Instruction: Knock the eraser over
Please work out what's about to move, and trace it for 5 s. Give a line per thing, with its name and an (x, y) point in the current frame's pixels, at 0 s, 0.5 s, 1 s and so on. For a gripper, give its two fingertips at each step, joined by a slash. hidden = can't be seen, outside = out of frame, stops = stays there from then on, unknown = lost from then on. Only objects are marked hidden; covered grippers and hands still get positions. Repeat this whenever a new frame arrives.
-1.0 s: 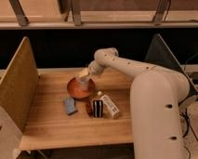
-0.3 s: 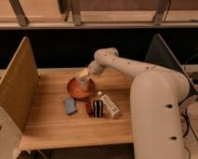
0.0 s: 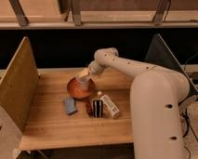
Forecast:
white cup: (83, 81) (83, 81) (83, 81) (91, 76) (95, 74) (89, 79) (86, 82) stops
orange-red bowl: (81, 88) (81, 88) (81, 88) (86, 86) (90, 84) stops
robot's right gripper: (81, 78)/(97, 77) (81, 78)/(97, 77) (85, 78)/(92, 77) (96, 71)/(97, 71) (100, 70)/(101, 70) (91, 78)/(92, 78) (87, 79)/(98, 77) (83, 80)/(101, 77) (86, 75)/(103, 73) (99, 78)/(111, 77) (113, 93)/(114, 93)

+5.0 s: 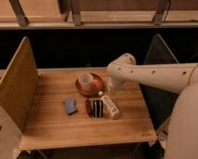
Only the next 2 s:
robot's right gripper: (113, 93)/(114, 93) (113, 95)/(114, 95) (116, 102)/(118, 102) (111, 112)/(112, 112) (94, 115)/(96, 115)

